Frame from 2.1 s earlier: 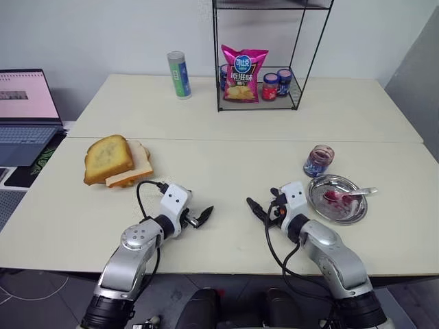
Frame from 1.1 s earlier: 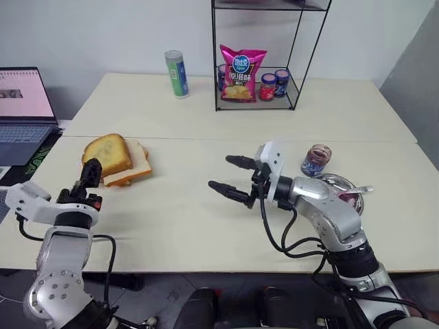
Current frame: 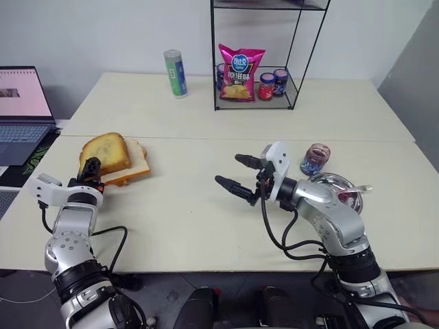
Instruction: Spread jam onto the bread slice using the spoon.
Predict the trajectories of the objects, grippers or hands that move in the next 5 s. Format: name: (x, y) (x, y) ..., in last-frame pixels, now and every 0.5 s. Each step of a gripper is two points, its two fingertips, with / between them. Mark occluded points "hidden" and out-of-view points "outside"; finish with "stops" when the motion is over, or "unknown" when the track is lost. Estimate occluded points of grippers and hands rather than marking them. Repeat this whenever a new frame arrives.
toasted yellow bread slice: (106, 157) (103, 144) (100, 114) (191, 157) (237, 181) (235, 184) (238, 184) (232, 184) stops
left gripper: (94, 158)/(91, 171) (85, 150)/(85, 155) (78, 115)/(77, 121) (173, 154)/(172, 159) (220, 178)/(219, 183) (226, 187)/(221, 183) (249, 190)/(238, 159) (289, 187)/(282, 152) (290, 193)/(278, 160) (284, 195)/(271, 162) (281, 195)/(269, 161)
right gripper: (215, 178)/(235, 156) (218, 177)/(239, 157) (225, 175)/(245, 155) (249, 185)/(270, 166) (261, 189)/(283, 173) (281, 185)/(303, 175) (342, 177)/(365, 183) (380, 174)/(383, 185) (356, 170)/(358, 183) (353, 166)/(355, 180) (356, 168)/(358, 177)

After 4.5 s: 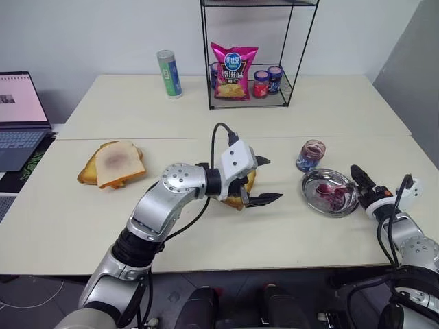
metal spoon: (342, 187) (343, 184) (350, 162) (333, 129) (324, 136) (317, 144) (321, 144) (331, 137) (326, 127) (283, 132) (240, 155)
left gripper: (283, 195)/(271, 162) (281, 195)/(269, 161) (268, 179)/(252, 149) (276, 162)/(259, 134) (279, 161)/(262, 133) (277, 160)/(260, 132) (278, 160)/(261, 132) (279, 160)/(262, 132) (271, 162)/(254, 134) (233, 183)/(215, 157) (199, 207)/(178, 184)
right gripper: (353, 165)/(355, 180) (357, 168)/(358, 177) (365, 138)/(366, 148) (342, 100)/(344, 111) (324, 111)/(327, 120) (314, 124)/(318, 132) (330, 122)/(332, 132) (348, 115)/(349, 125) (348, 106)/(348, 116) (293, 108)/(295, 117) (232, 132)/(237, 137)

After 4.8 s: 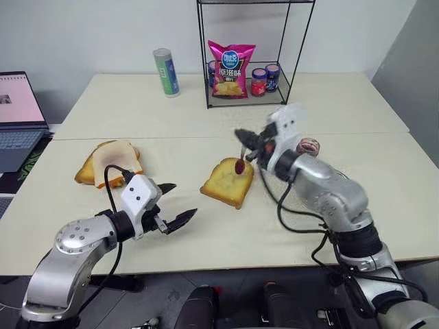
metal spoon: (242, 155) (236, 155) (230, 156) (229, 161) (232, 161) (234, 167) (234, 170) (235, 167) (236, 164) (239, 149) (292, 124)
left gripper: (198, 209)/(176, 185) (202, 205)/(181, 181) (207, 201)/(186, 178) (209, 197)/(188, 173) (208, 197)/(188, 173) (208, 198)/(187, 173) (208, 198)/(187, 173) (207, 197)/(187, 172) (207, 196)/(187, 171) (209, 192)/(189, 166) (241, 194)/(228, 161)
right gripper: (235, 131)/(241, 138) (226, 133)/(232, 136) (217, 135)/(223, 133) (216, 142)/(222, 139) (227, 138)/(232, 141) (238, 141)/(241, 149) (241, 145)/(243, 153) (242, 142)/(245, 150) (243, 140)/(246, 147) (249, 123)/(251, 132) (308, 92)/(309, 104)

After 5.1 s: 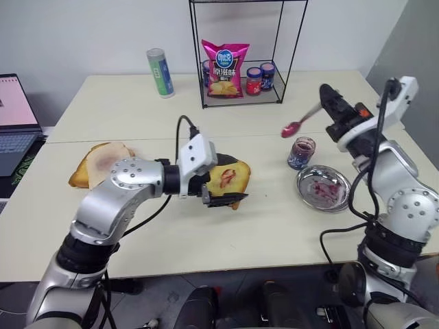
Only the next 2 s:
metal spoon: (305, 119) (352, 178) (351, 181) (338, 188) (334, 187)
left gripper: (248, 195)/(238, 160) (285, 201)/(279, 167) (286, 202)/(279, 168) (286, 200)/(279, 167) (234, 175)/(224, 147)
right gripper: (323, 85)/(323, 98) (372, 152)/(372, 164) (371, 162)/(370, 173) (370, 158)/(372, 178) (366, 134)/(396, 136)

